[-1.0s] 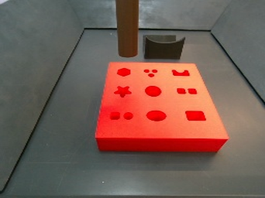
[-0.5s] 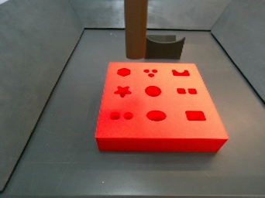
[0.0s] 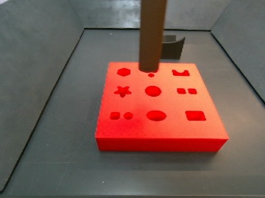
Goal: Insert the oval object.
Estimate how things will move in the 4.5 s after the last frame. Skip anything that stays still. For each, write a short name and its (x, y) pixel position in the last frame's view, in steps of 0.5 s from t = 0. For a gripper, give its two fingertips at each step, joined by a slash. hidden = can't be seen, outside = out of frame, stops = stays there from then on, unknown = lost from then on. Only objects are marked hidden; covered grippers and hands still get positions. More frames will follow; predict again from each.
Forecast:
brown oval peg: (152, 26) (166, 35) (171, 44) (172, 55) (171, 65) (172, 73) (169, 76) (168, 78) (164, 79) (162, 93)
gripper: outside outside (197, 8)/(165, 7) (190, 29)/(161, 27) (191, 39)/(162, 37) (193, 51)/(165, 49) (187, 54)/(160, 51) (186, 55)/(159, 53) (181, 58)/(154, 56) (179, 70)/(154, 68)

